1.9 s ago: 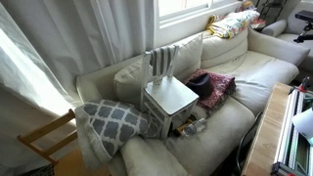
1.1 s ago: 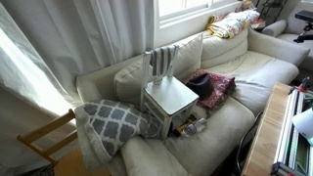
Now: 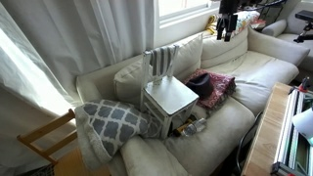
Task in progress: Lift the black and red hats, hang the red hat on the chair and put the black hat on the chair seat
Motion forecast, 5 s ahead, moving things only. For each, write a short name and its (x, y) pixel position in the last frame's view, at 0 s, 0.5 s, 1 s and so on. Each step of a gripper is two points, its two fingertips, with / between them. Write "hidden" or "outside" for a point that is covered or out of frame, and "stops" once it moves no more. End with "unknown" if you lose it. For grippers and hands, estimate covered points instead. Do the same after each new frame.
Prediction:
gripper: (219, 40)/(227, 42) (219, 40)/(226, 41) (212, 53)/(221, 58) (202, 66)/(209, 73) (201, 66)/(207, 73) (199, 74)/(205, 81) (198, 79)/(205, 85) (197, 81)/(204, 87) (197, 83)/(202, 89) (198, 85)/(200, 87) (199, 84)/(200, 85)

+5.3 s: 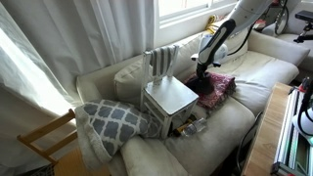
black hat: (200, 84) (199, 76) (198, 68) (194, 58) (193, 48) (190, 46) (187, 49) (184, 53) (183, 56) stops
red hat: hidden (198, 79) (197, 70) (192, 60) (190, 50) (186, 48) (183, 51) (180, 55) (178, 57) stops
gripper: (199, 82)/(199, 82) (199, 72)/(199, 72) (200, 64)/(200, 65) (197, 55)/(197, 55) (197, 44)/(197, 44) (195, 41)/(195, 41) (190, 45)/(191, 46) (187, 49)/(188, 50) (187, 52)/(189, 55) (190, 52)/(194, 58) (193, 50)/(197, 55)

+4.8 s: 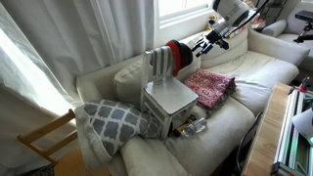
gripper: (192, 52)/(197, 57) (192, 45)/(196, 49) (191, 45)/(195, 49) (189, 33)/(191, 36) (186, 35)/(186, 35) (184, 38)/(183, 37) (183, 42)/(182, 40) (181, 43)/(180, 42) (179, 43)/(177, 43) stops

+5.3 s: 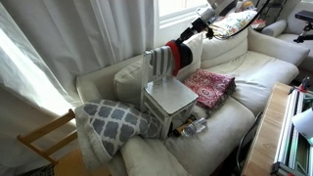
black hat: (181, 56) (181, 56) (181, 56) (181, 54) (182, 52) (185, 50) (188, 49) (195, 47) (201, 51) (207, 57) (206, 58)
gripper: (179, 44)/(177, 43) (178, 45)/(176, 45) (177, 45)/(177, 45) (179, 44)/(178, 44) (182, 41)/(181, 41) (184, 40)/(184, 40) (189, 38)/(189, 38) (198, 35)/(197, 35) (207, 38)/(207, 38) (214, 42)/(214, 42) (214, 42)/(214, 42)

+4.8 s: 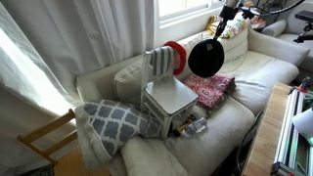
black hat: (206, 58) (206, 59) (207, 71) (204, 78) (197, 79) (185, 81) (175, 84) (171, 86) (170, 89) (170, 94) (170, 94)
gripper: (214, 41)/(214, 42) (213, 42)/(213, 43) (211, 55)/(211, 55) (205, 65)/(205, 65) (191, 73)/(191, 74) (176, 82)/(176, 82) (168, 88)/(168, 89) (164, 92)/(164, 93) (162, 94)/(163, 96) (160, 88)/(161, 96) (167, 72)/(170, 78)

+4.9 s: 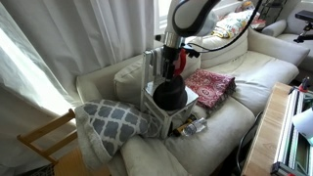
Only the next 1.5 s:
gripper: (164, 78)/(167, 85) (182, 49)/(186, 50) (201, 18)/(209, 18) outside

